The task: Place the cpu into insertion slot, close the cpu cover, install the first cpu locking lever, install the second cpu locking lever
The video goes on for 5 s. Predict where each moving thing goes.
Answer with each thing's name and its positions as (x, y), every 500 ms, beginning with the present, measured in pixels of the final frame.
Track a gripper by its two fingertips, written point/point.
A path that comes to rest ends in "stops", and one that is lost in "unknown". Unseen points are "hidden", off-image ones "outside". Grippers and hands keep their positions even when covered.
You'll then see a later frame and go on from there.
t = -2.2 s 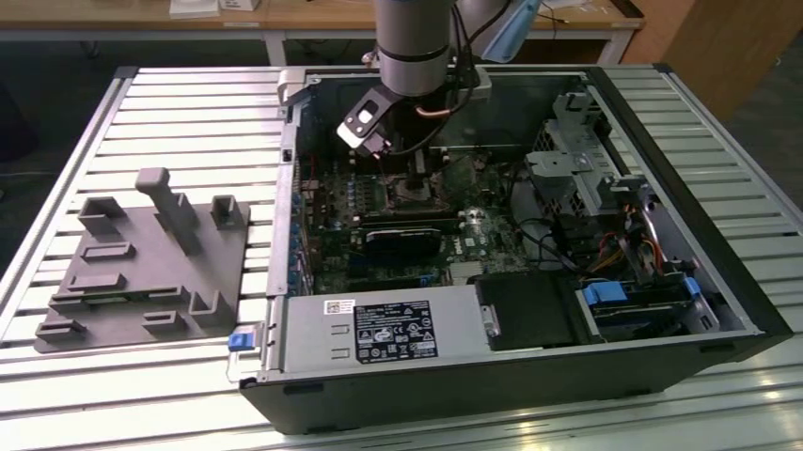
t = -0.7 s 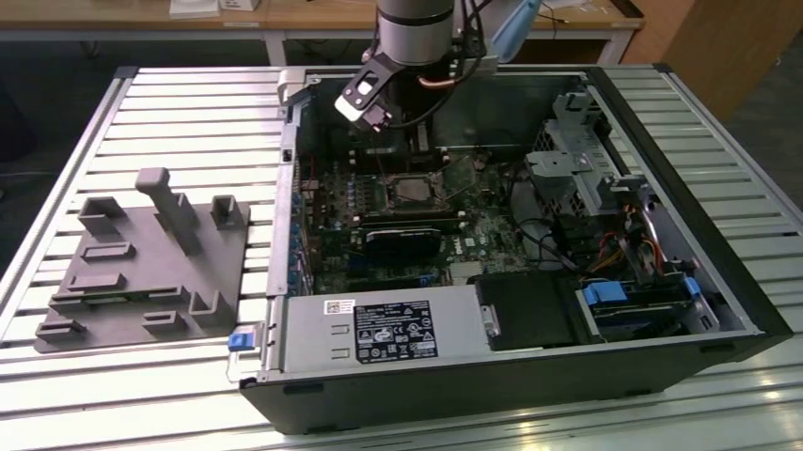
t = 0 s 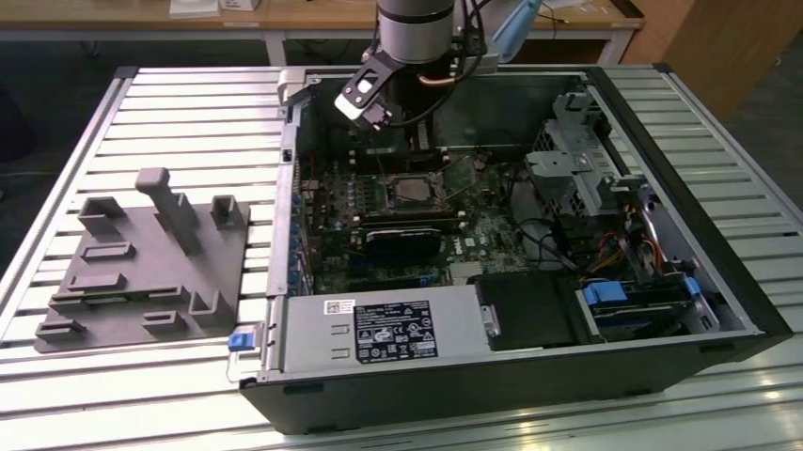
gripper: (418, 174)/(418, 173) (418, 174)/(418, 173) (418, 173)/(418, 173) (418, 169)/(418, 168) (419, 167)/(419, 166) (420, 166)/(420, 166) (426, 166)/(426, 166) (432, 166)/(432, 166) (438, 166)/(438, 165) (444, 165)/(444, 165) (450, 165)/(450, 165)

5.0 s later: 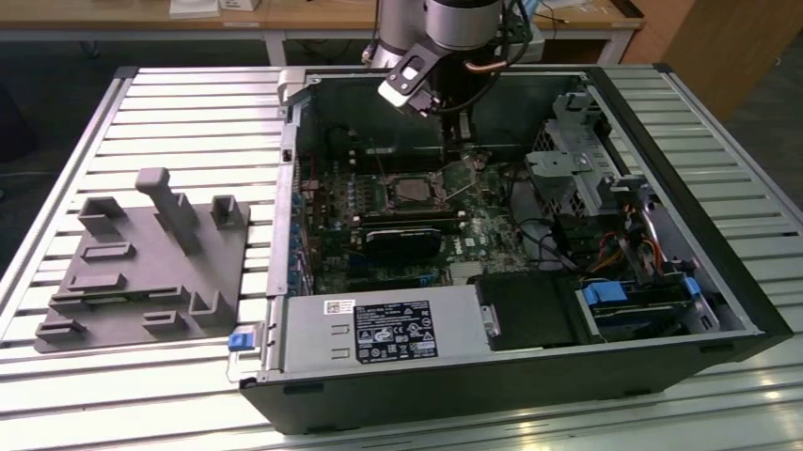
gripper: (450, 165)/(450, 165) (456, 165)/(456, 165) (462, 165)/(462, 164) (468, 164)/(468, 164) (476, 164)/(476, 164) (484, 164)/(484, 163) (488, 164)/(488, 164) (488, 167)/(488, 167) (487, 171)/(487, 171) stops

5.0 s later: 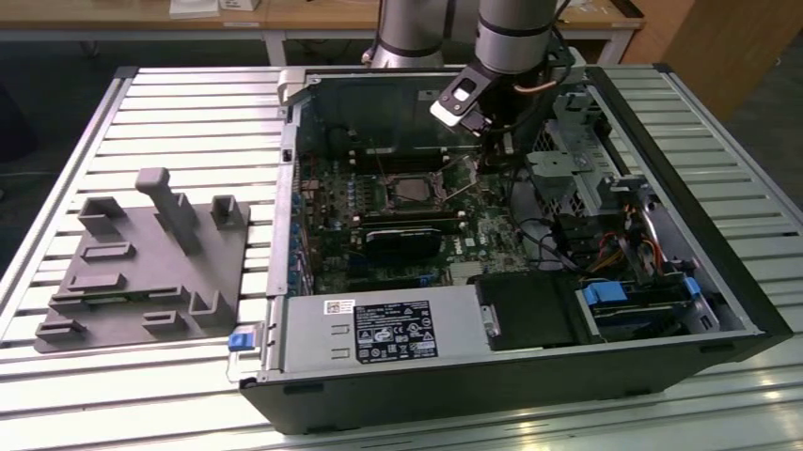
metal cpu locking lever: (460, 189) (460, 189) (460, 189) (454, 186) (452, 185) (451, 185) (446, 184) (442, 183) (438, 183) stops
gripper: (485, 177)/(485, 176) (485, 177)/(485, 176) (480, 177)/(480, 177) (467, 178)/(467, 178) (462, 178)/(462, 177) (461, 178)/(461, 177) (455, 178)/(455, 178) (449, 179)/(449, 178) stops

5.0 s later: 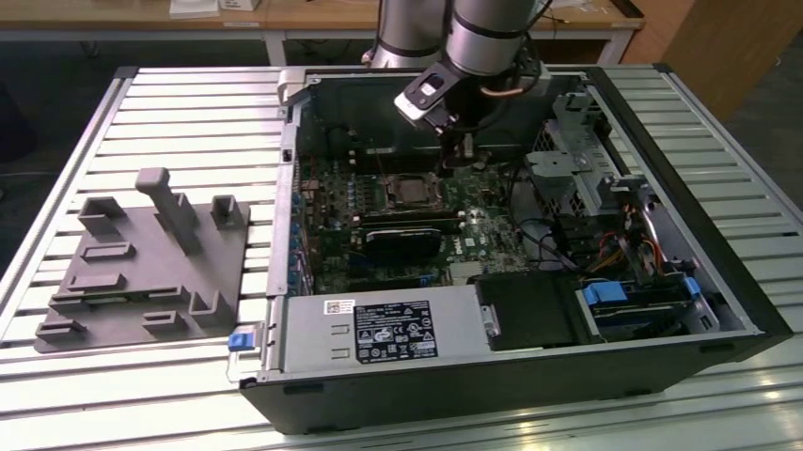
metal cpu locking lever: (433, 183) (430, 184) (428, 185) (425, 186) (422, 188) stops
gripper: (443, 180)/(443, 180) (443, 181)/(443, 181) (441, 182)/(441, 182) (433, 183)/(433, 183) (426, 185)/(426, 184) (419, 186)/(419, 186) stops

